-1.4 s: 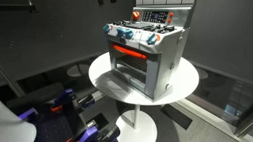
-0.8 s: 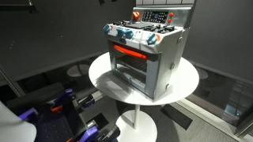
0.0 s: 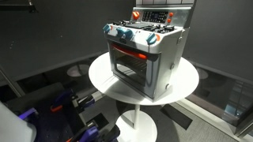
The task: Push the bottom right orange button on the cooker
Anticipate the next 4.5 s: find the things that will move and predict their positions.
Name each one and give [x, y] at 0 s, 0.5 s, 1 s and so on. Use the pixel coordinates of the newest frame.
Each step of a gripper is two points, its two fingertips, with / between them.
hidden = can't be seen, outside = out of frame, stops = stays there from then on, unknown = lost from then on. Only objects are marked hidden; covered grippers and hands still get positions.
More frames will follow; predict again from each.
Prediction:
black robot gripper: outside outside [162, 11]/[176, 9] [164, 17]/[178, 15] [165, 20]/[179, 18] [166, 22]/[179, 20] [166, 22]/[180, 20] [166, 21]/[179, 21] [158, 18]/[169, 18] [146, 16]/[156, 17]

